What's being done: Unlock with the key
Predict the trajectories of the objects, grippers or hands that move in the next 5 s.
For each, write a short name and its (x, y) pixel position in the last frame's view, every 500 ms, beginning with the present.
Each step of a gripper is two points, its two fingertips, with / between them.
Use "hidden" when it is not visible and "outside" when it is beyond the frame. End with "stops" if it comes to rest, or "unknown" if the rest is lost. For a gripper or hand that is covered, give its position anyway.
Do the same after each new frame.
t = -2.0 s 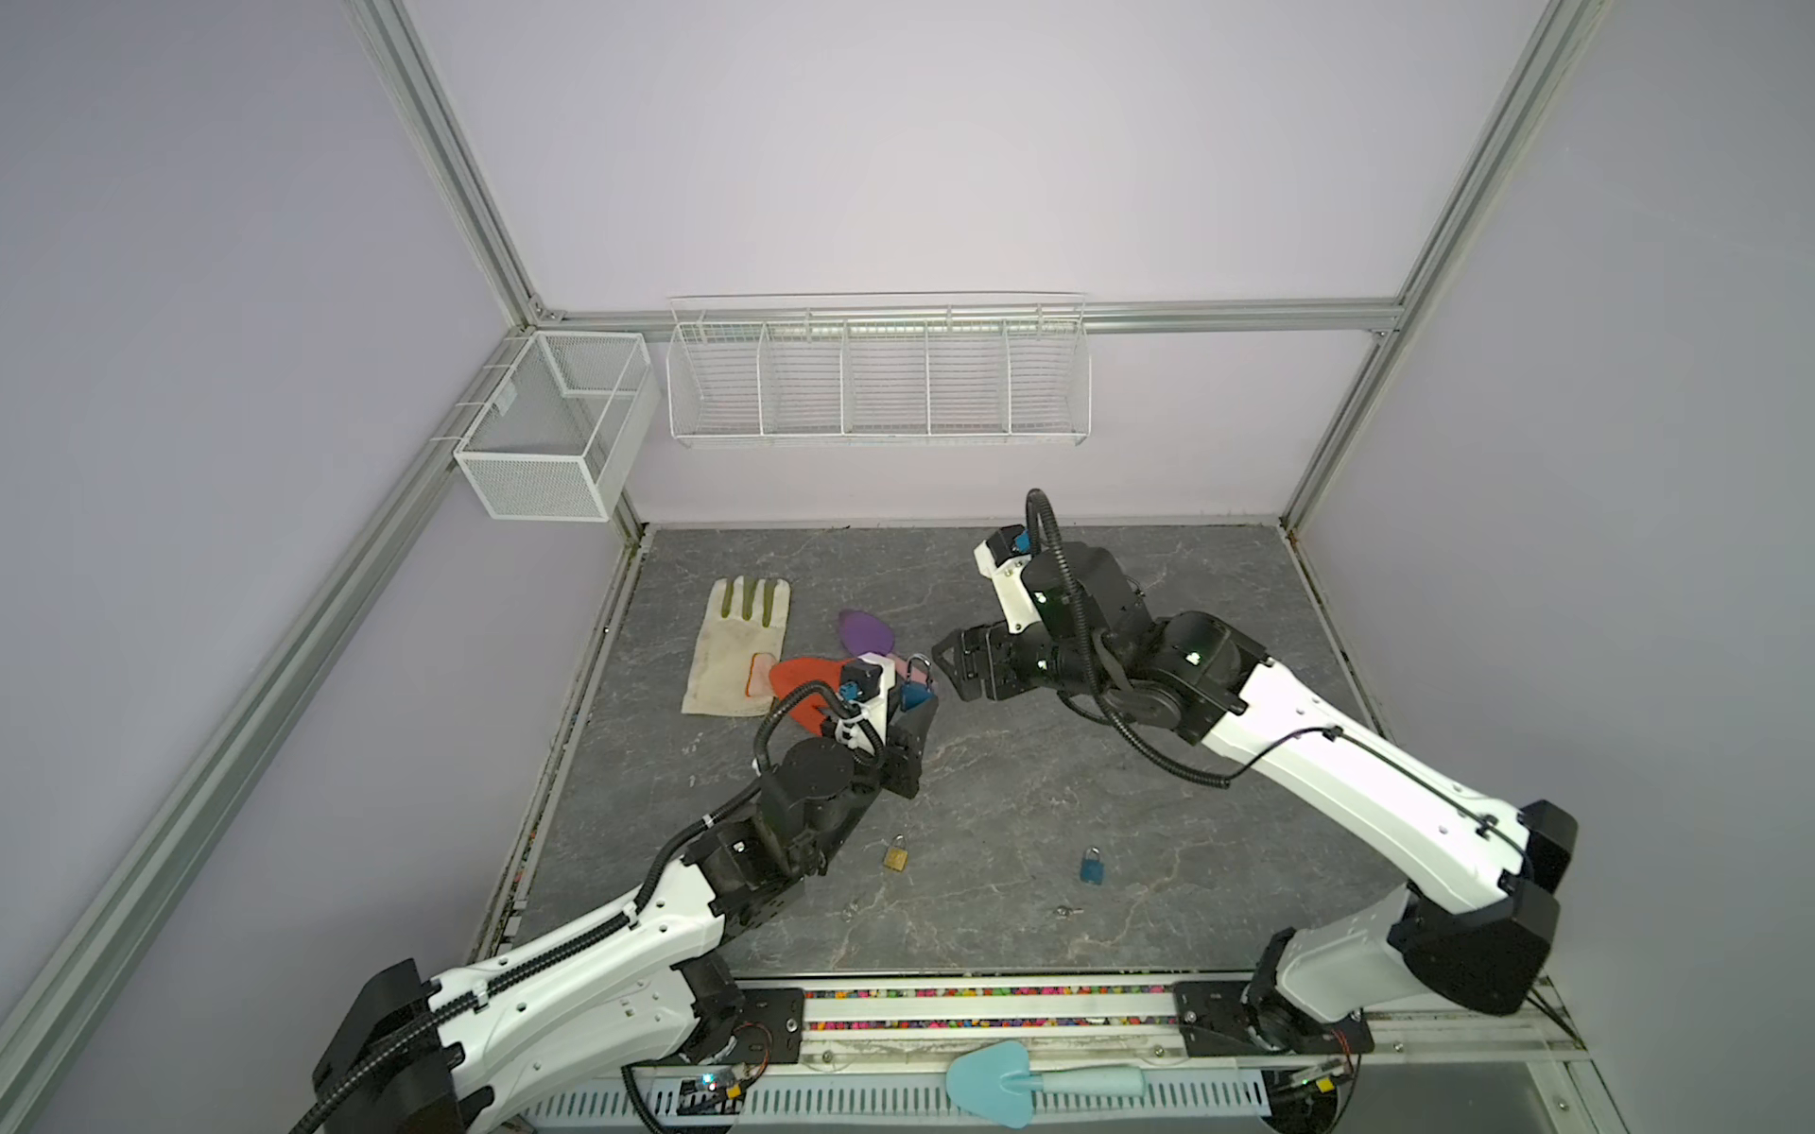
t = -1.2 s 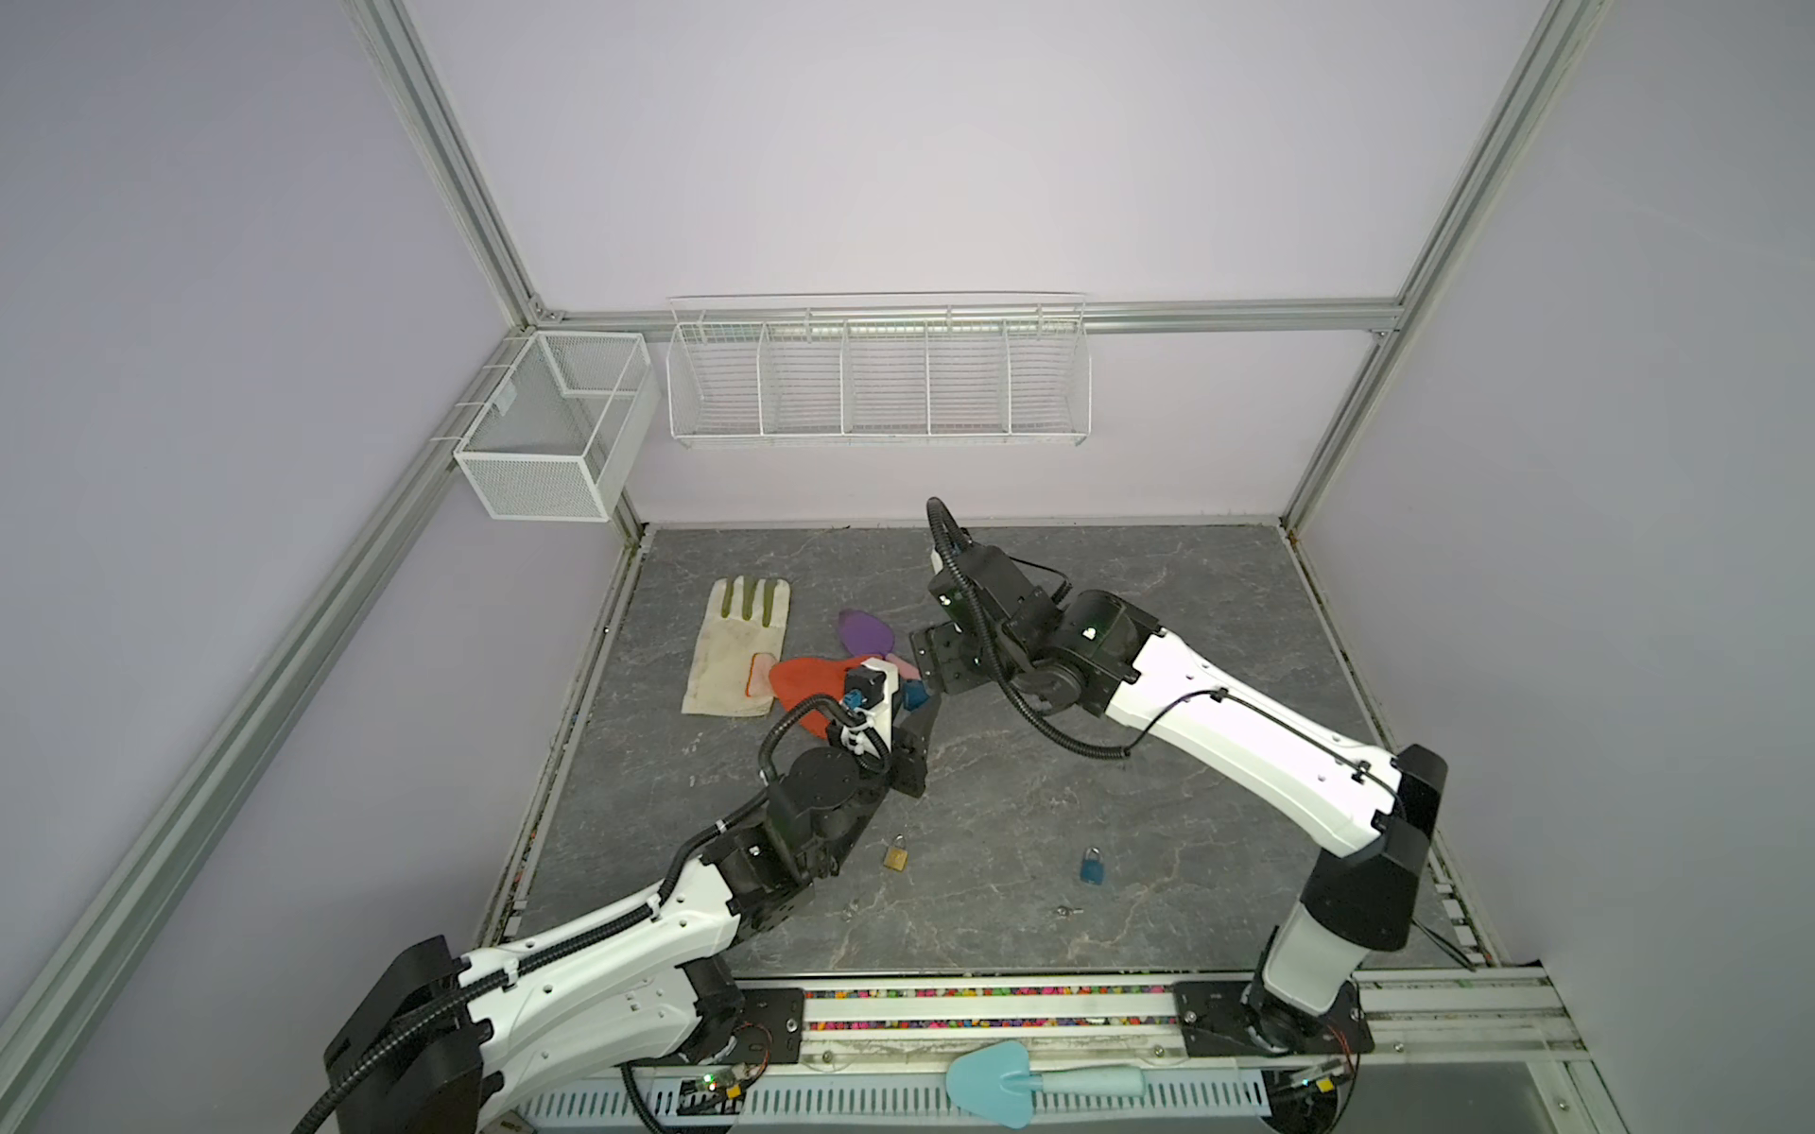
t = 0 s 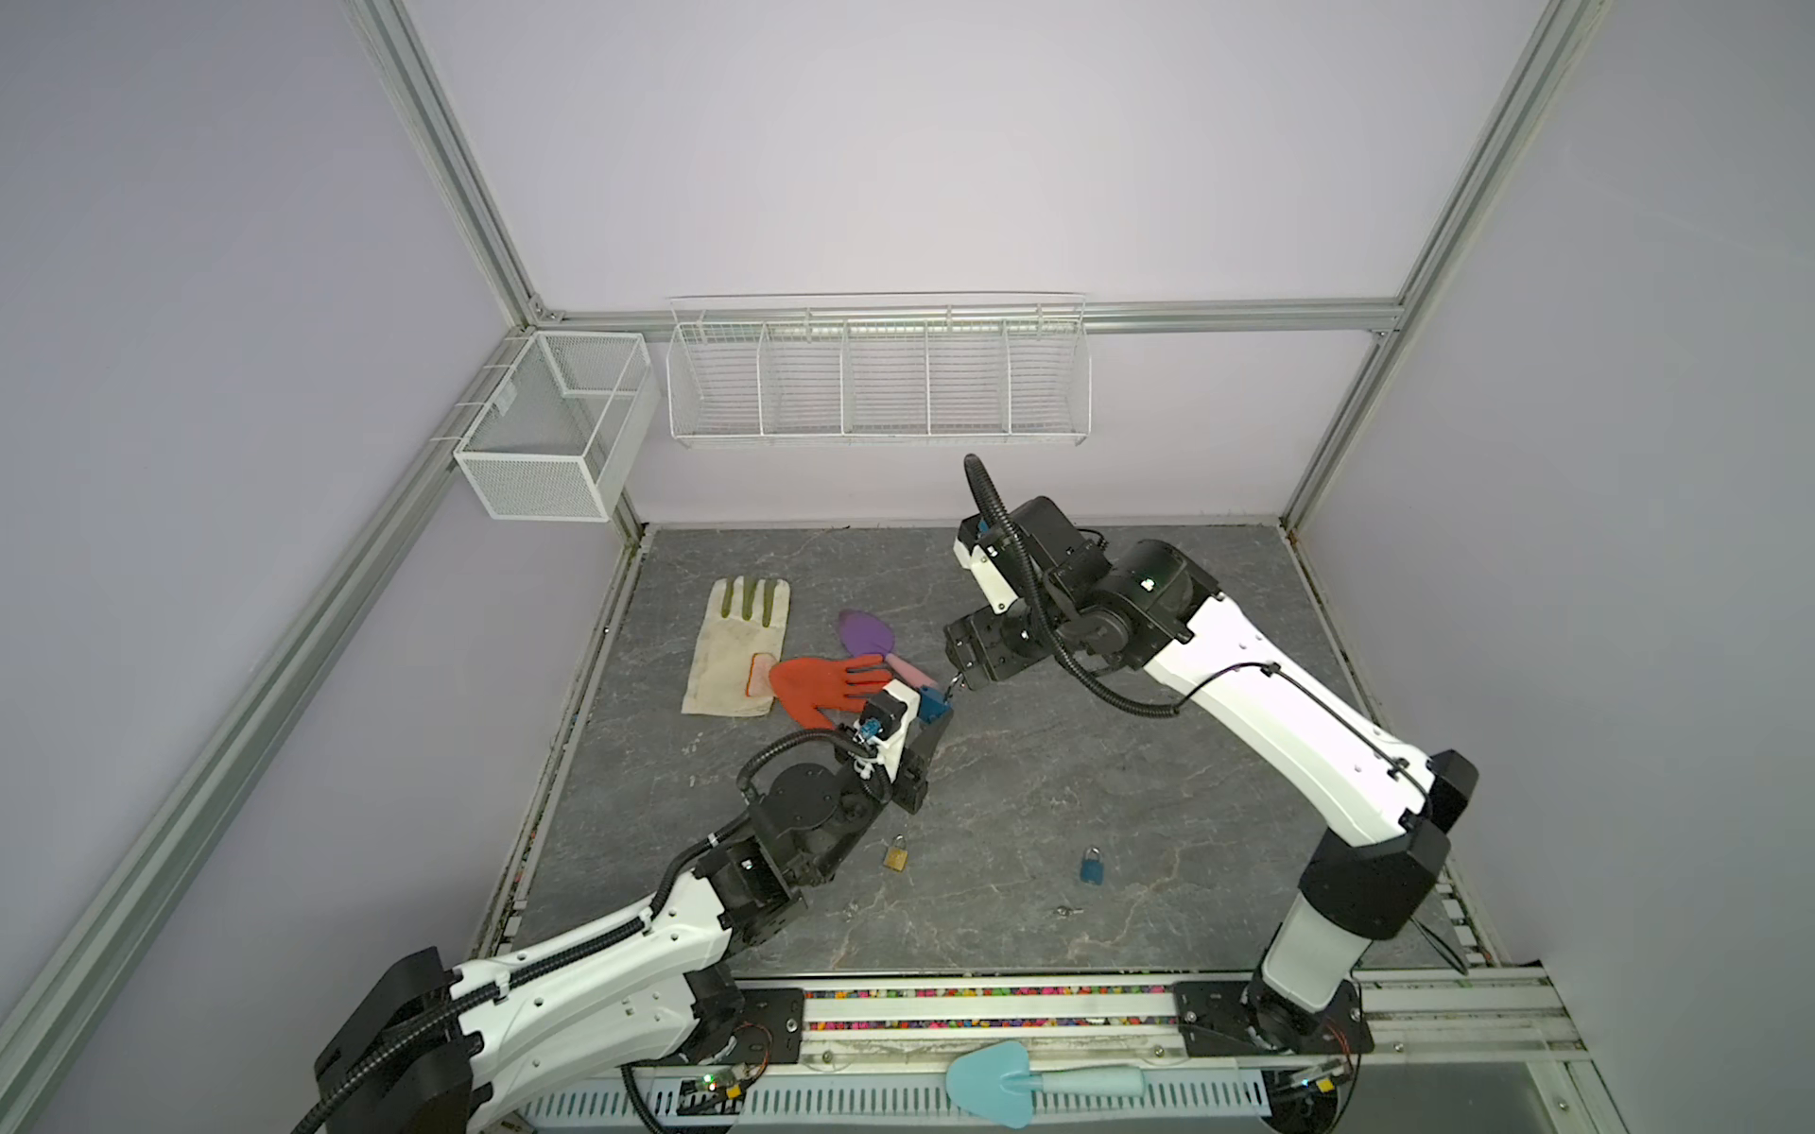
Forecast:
larger blue padlock: (939, 703) (939, 700) (944, 700) (949, 693) (956, 692) hidden hidden hidden hidden (976, 734) (976, 734)
robot's left gripper: (922, 694)/(947, 711) (923, 692)/(948, 708) (928, 694)/(953, 710) (931, 688)/(956, 703) (950, 706)/(975, 715) (977, 729)/(1001, 732) (967, 736)/(990, 736) (958, 735)/(1000, 734) (940, 733)/(985, 731) (911, 740)/(955, 741) (898, 744)/(942, 747)
robot's right gripper: (952, 653)/(1018, 619) (972, 681)/(1035, 646) (977, 679)/(1040, 642) (978, 693)/(1040, 654) (1042, 704)/(1111, 684) (1085, 723)/(1155, 726) (1088, 723)/(1156, 729) (1076, 741)/(1143, 738) (1059, 831)/(1127, 822) (1041, 892)/(1098, 901) (1041, 903)/(1089, 913)

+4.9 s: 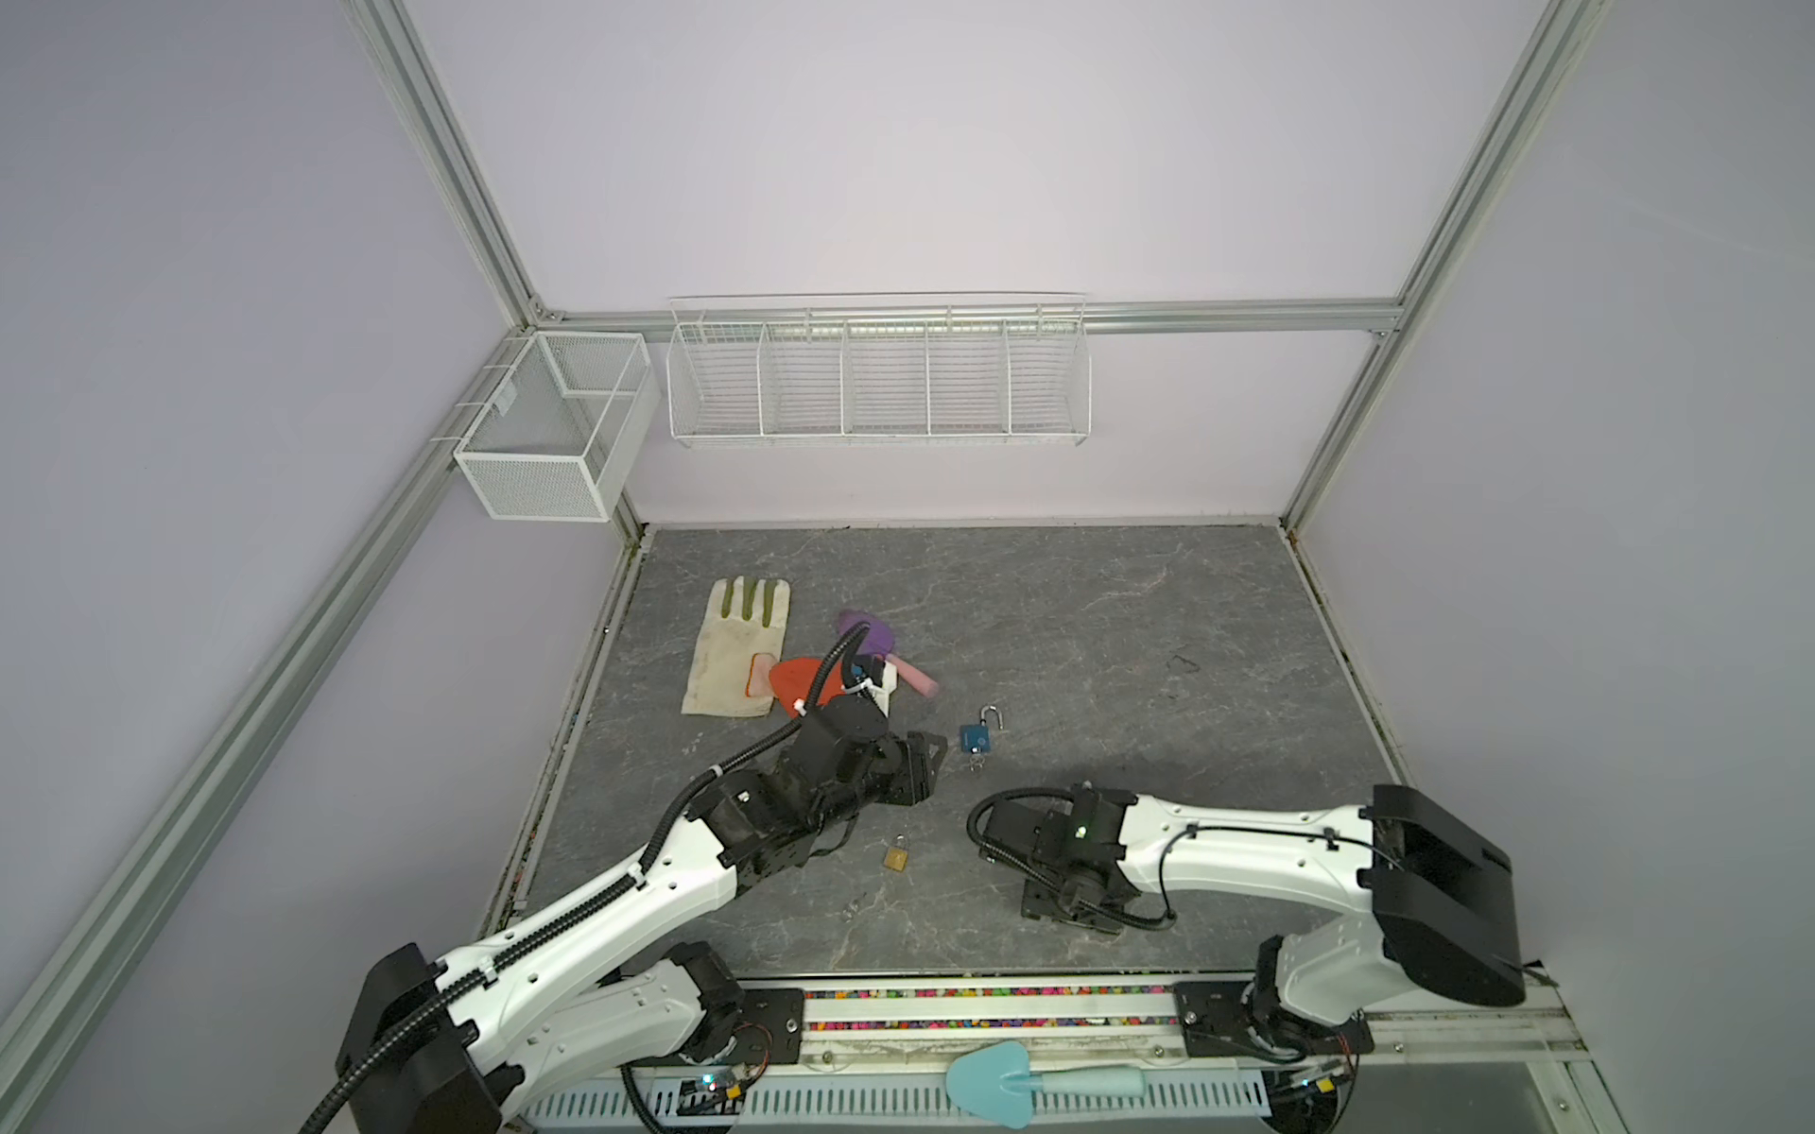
robot's left gripper: (900, 742)/(944, 745) (896, 744)/(940, 745) (901, 742)/(945, 742) (897, 740)/(942, 739) (897, 739)/(941, 738) (898, 739)/(942, 738) (898, 740)/(942, 739) (898, 740)/(942, 738) (895, 737)/(938, 734) (901, 721)/(939, 708) (924, 688)/(946, 657)
robot's right gripper: (1041, 901)/(1091, 912) (1048, 912)/(1091, 920) (1078, 922)/(1118, 928) (1061, 906)/(1096, 907) (1058, 905)/(1089, 903) (1060, 909)/(1084, 906) (1062, 911)/(1079, 909) (1064, 908)/(1072, 907) (1061, 897)/(1065, 896) (1035, 815)/(1038, 814) (1019, 712)/(1021, 711)

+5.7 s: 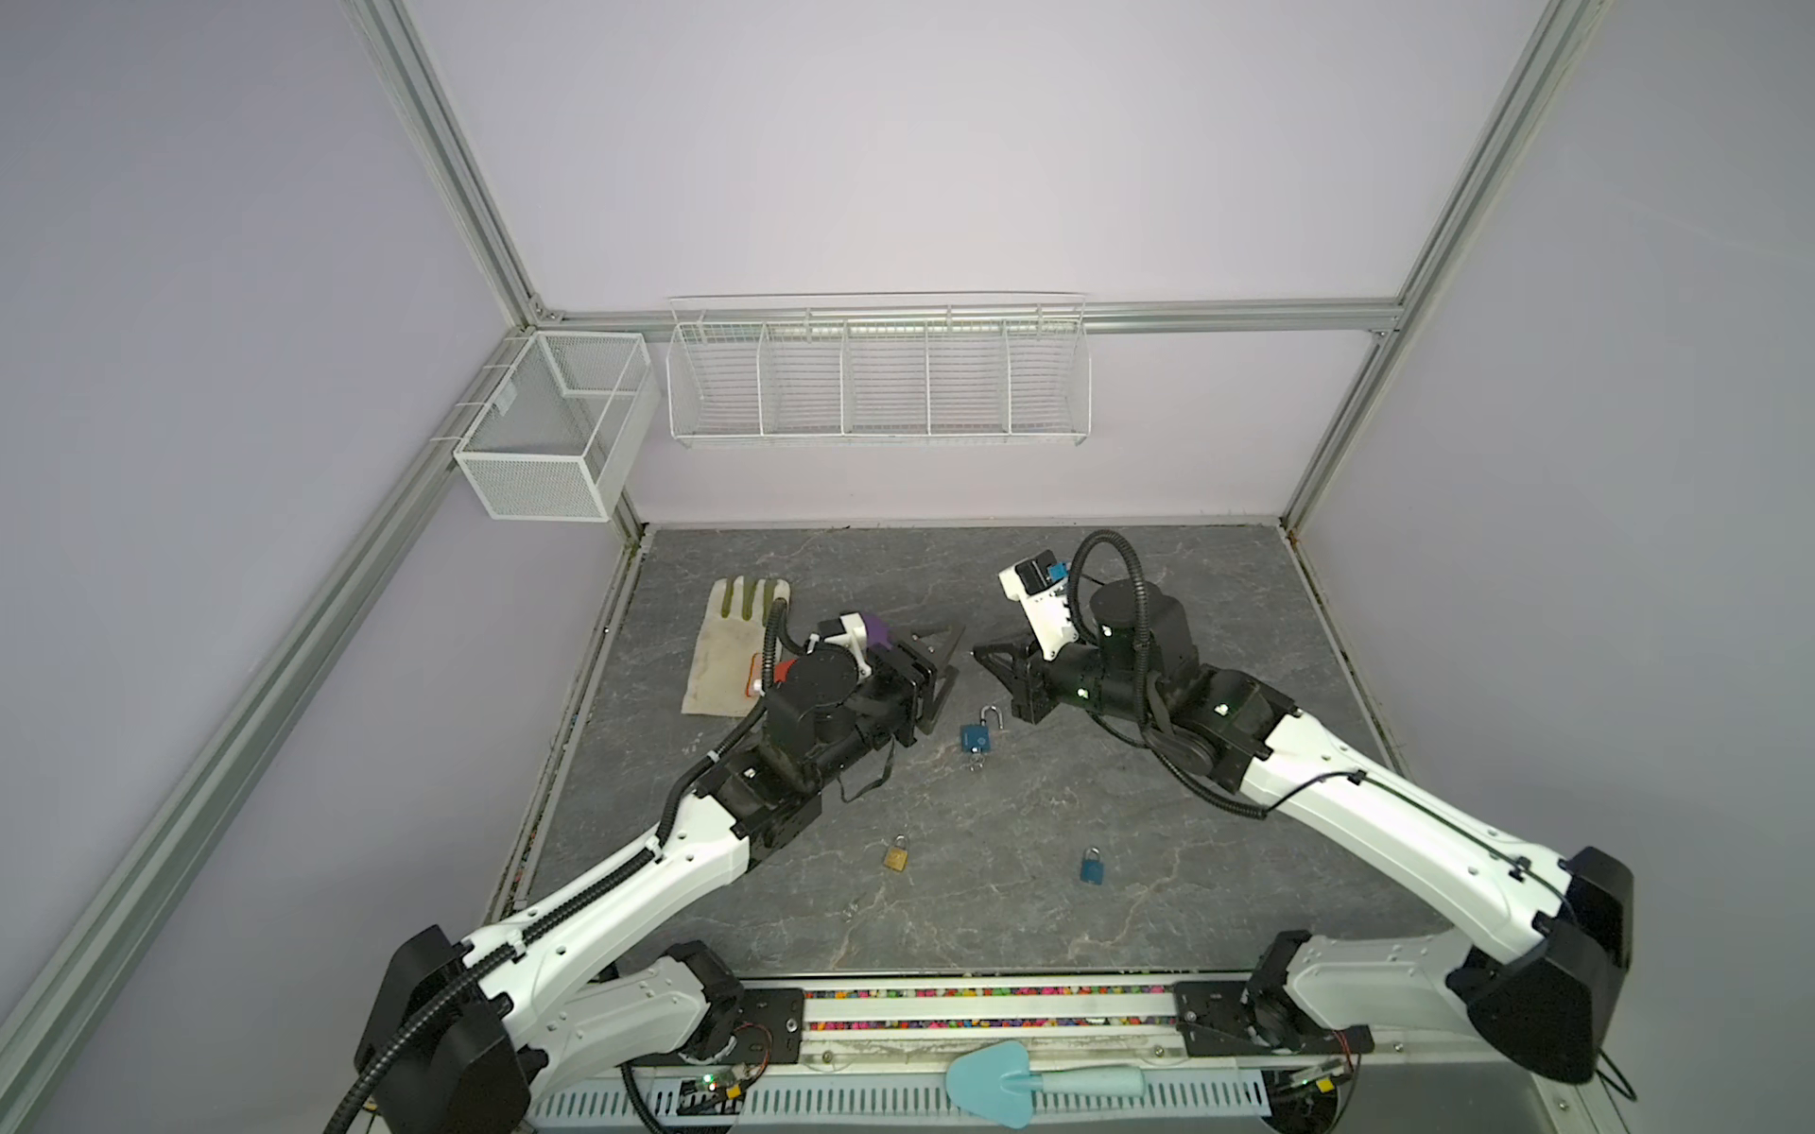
small silver key: (970, 649) (956, 649) (935, 640) (933, 645) (932, 649) (927, 649) (927, 649) (927, 621) (960, 614) (991, 624) (998, 626)
robot's left gripper: (955, 669)/(961, 627) (966, 656)/(965, 615) (946, 659)/(936, 613) (936, 664)/(924, 623) (924, 653)/(914, 625) (920, 645)/(917, 635) (918, 643)/(917, 640) (913, 605)/(914, 603) (963, 595)/(965, 595) (986, 599)/(988, 600) (998, 603)/(1000, 604)
robot's right gripper: (974, 652)/(976, 650) (955, 655)/(957, 653) (938, 635)/(941, 632) (934, 652)/(937, 649) (933, 654)/(936, 651) (933, 655)/(936, 652) (933, 655)/(937, 651) (961, 651)/(982, 636) (1007, 682)/(1025, 671) (1005, 651)/(1009, 641) (994, 642)/(995, 635)

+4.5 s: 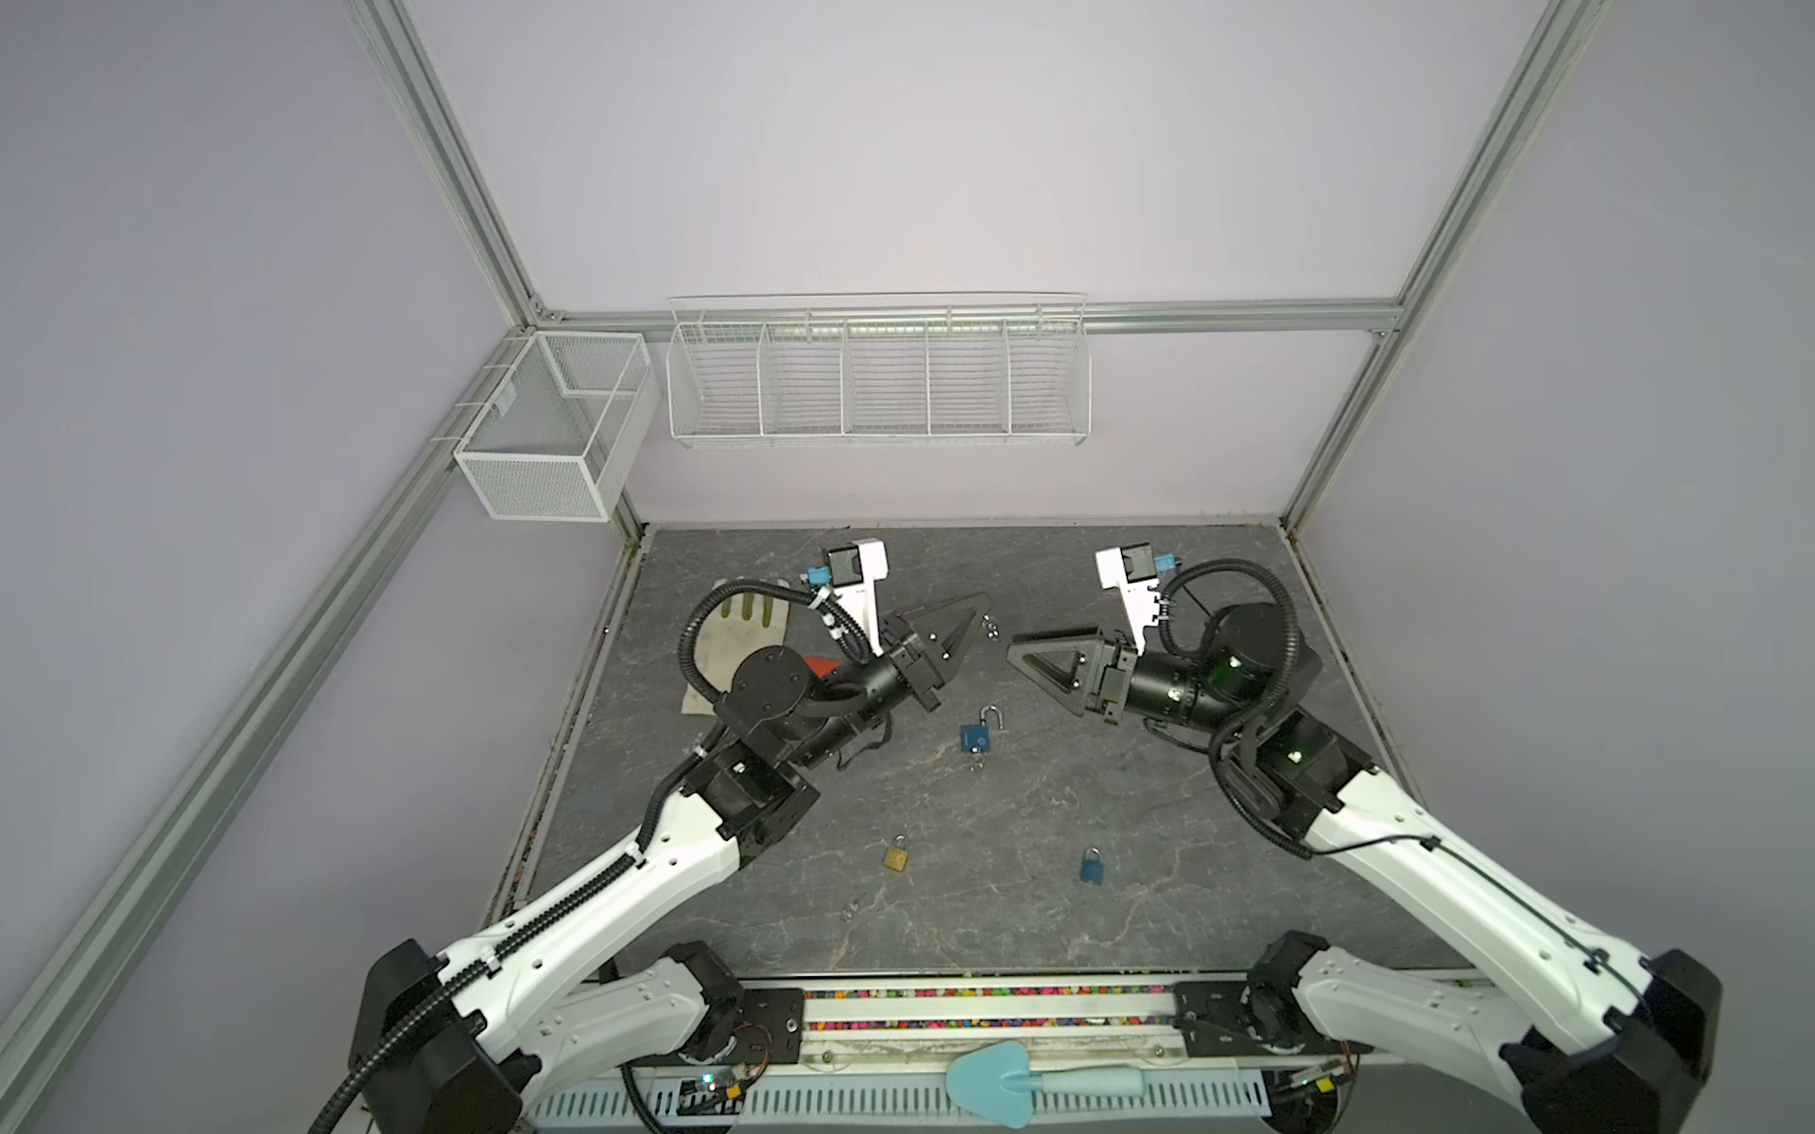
small silver key: (990, 624) (998, 626) (996, 624) (995, 622) (1015, 631) (1051, 650) (1100, 703) (1146, 774) hidden hidden hidden
robot's left gripper: (984, 599)/(986, 600) (998, 603)/(1000, 605) (998, 601)/(999, 602) (997, 599)/(998, 600) (997, 598)/(999, 600) (978, 598)/(1001, 611) (1004, 705)/(1040, 709) (1064, 828)/(1109, 845) (1075, 870)/(1118, 894) (1077, 862)/(1113, 884) (1072, 862)/(1101, 880)
robot's right gripper: (1006, 652)/(1011, 642) (994, 642)/(996, 635) (995, 636)/(995, 630) (995, 636)/(995, 631) (994, 631)/(995, 630) (1022, 639)/(1023, 638) (1113, 714)/(1116, 715) (1164, 798)/(1167, 800) (1187, 793)/(1190, 796) stops

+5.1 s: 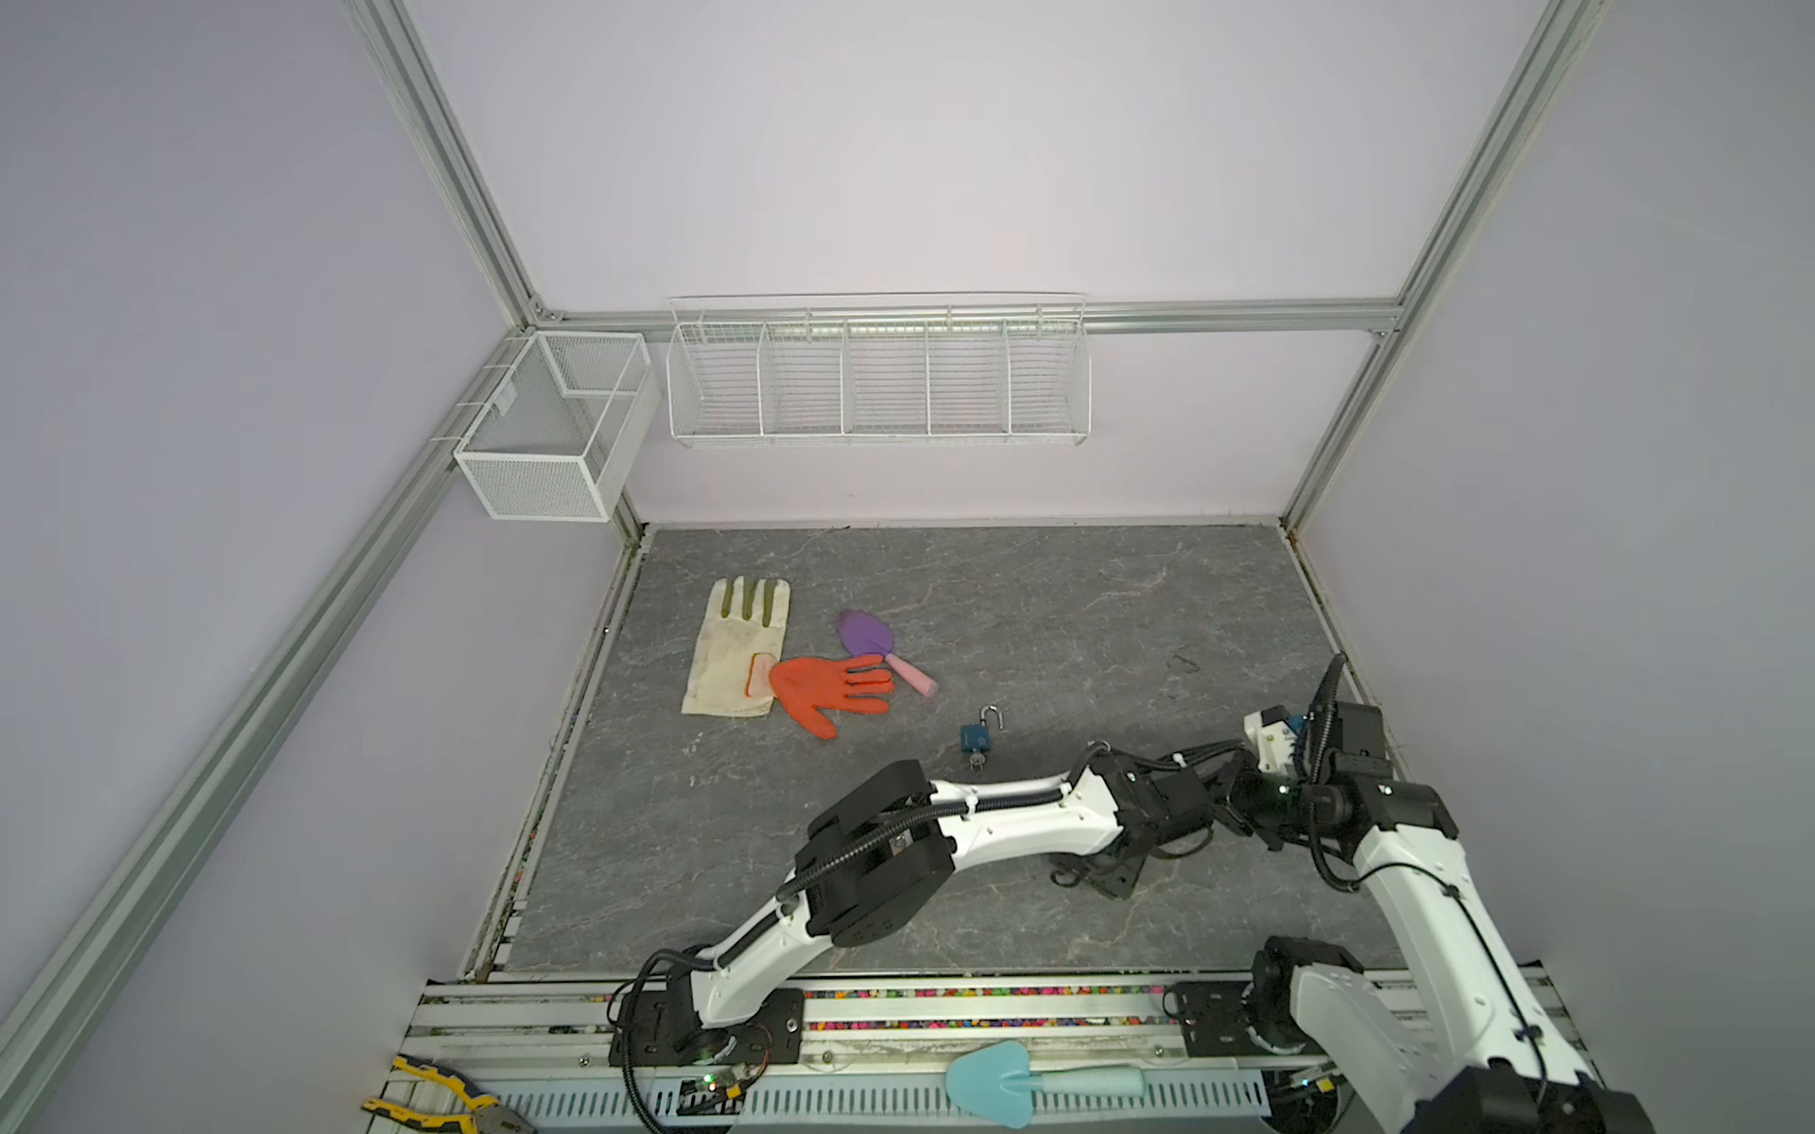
small silver key: hidden hidden hidden (1137, 760) (1066, 746) (1027, 722) (1006, 696) (1005, 692) stops
robot's left gripper: (1073, 861)/(1101, 879) (1079, 861)/(1102, 874) (1083, 860)/(1099, 870) (1047, 758)/(1064, 759) (1001, 690)/(1015, 682) (984, 686)/(995, 675) (982, 681)/(993, 670) stops
robot's right gripper: (1186, 792)/(1188, 794) (1186, 791)/(1188, 794) (1186, 789)/(1188, 791) (1159, 780)/(1162, 781) (1072, 759)/(1075, 758) (1020, 726)/(1024, 725) (1009, 708)/(1012, 707) (1005, 705)/(1008, 704) (1013, 696)/(1017, 695) (1010, 697)/(1013, 696) (998, 690)/(1001, 689)

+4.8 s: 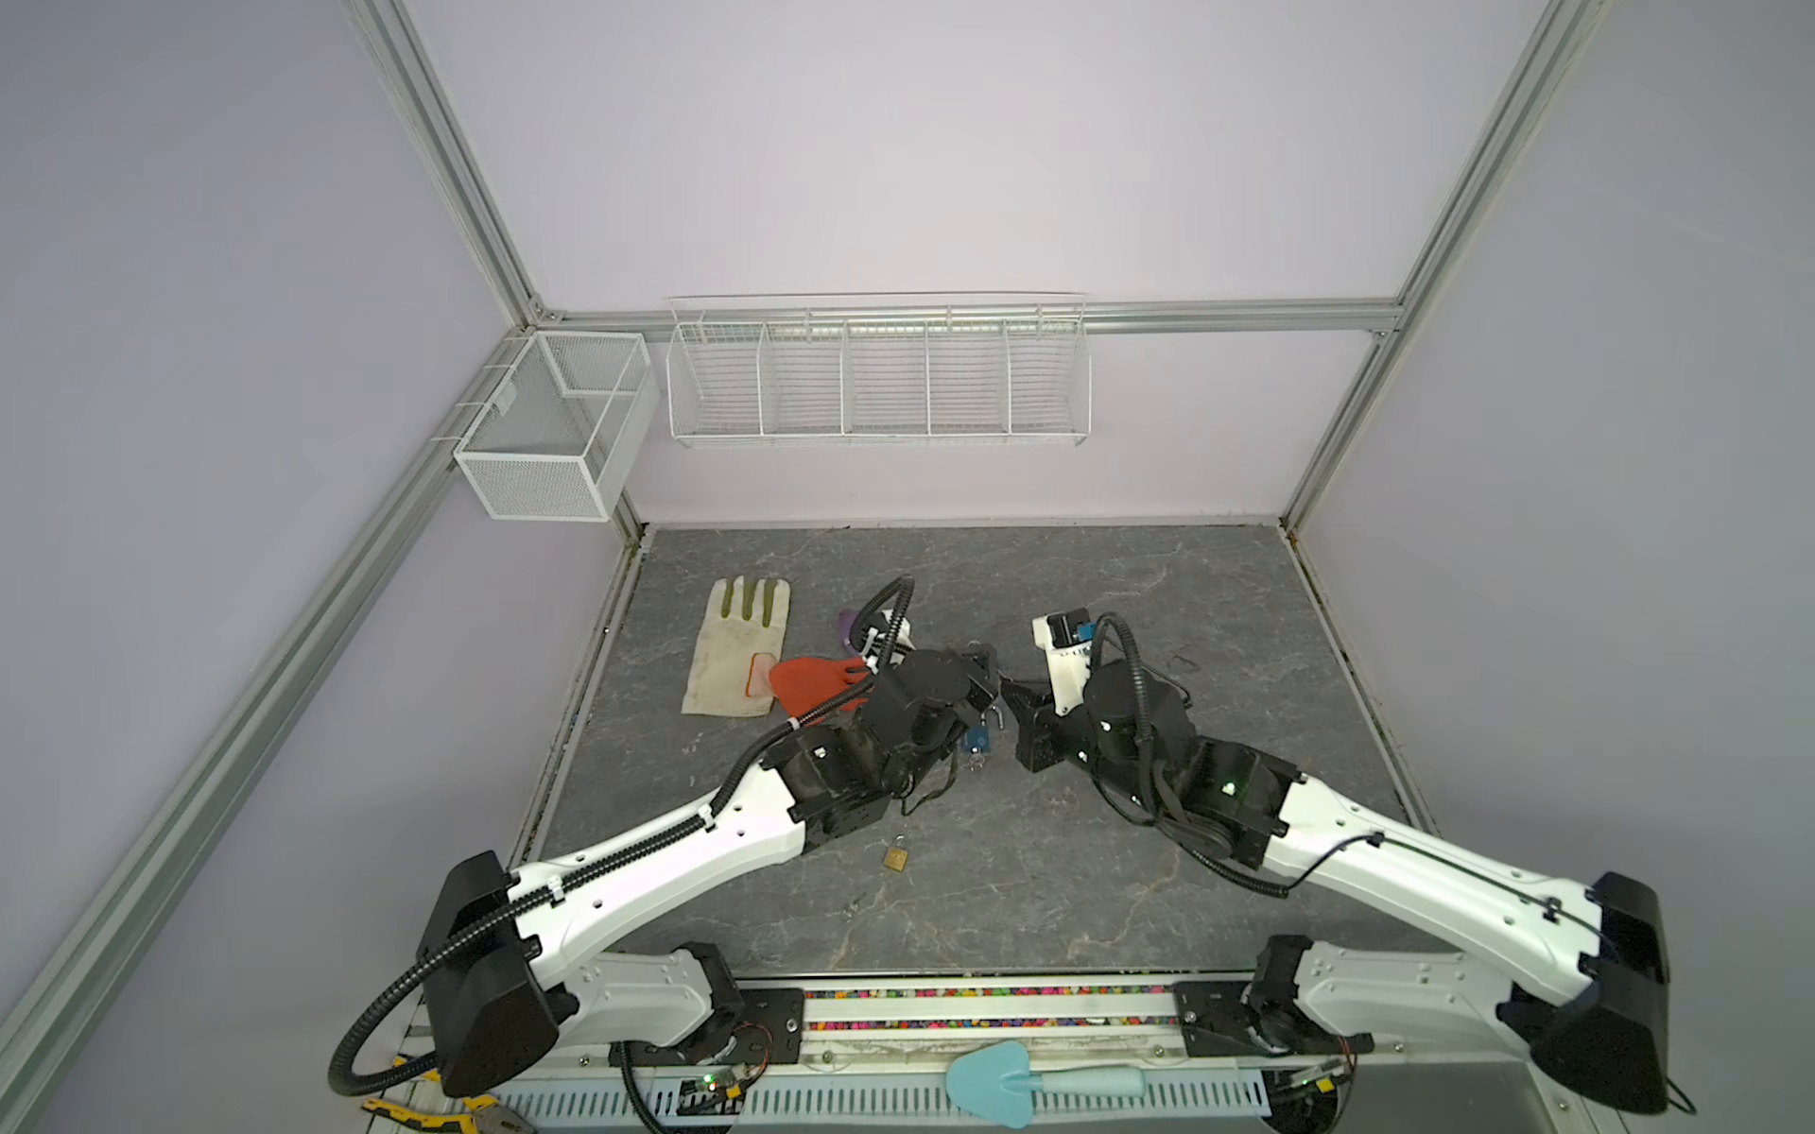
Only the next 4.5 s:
small blue padlock: hidden hidden hidden (990, 639) (995, 610) (995, 610) (995, 612) (995, 617) (997, 604) (1002, 576)
small silver key: (998, 680) (995, 680) (997, 674) (998, 662) (998, 635) (1001, 635) (1001, 638) (1002, 645) (1007, 632) (1013, 605)
robot's left gripper: (982, 666)/(992, 655) (979, 666)/(991, 657) (987, 667)/(998, 657) (987, 651)/(998, 641) (993, 628)/(995, 626) (989, 628)/(994, 625) (990, 629)/(996, 627) (997, 634)/(1001, 633) (1003, 622)/(1005, 623) (1008, 593)/(1008, 595)
robot's right gripper: (1001, 688)/(1005, 687) (997, 690)/(1000, 689) (1000, 686)/(1004, 685) (997, 670)/(999, 670) (992, 645)/(993, 645) (994, 649)/(996, 648) (994, 653)/(995, 652) (996, 662)/(997, 662) (1002, 649)/(1002, 649) (1008, 615)/(1008, 615)

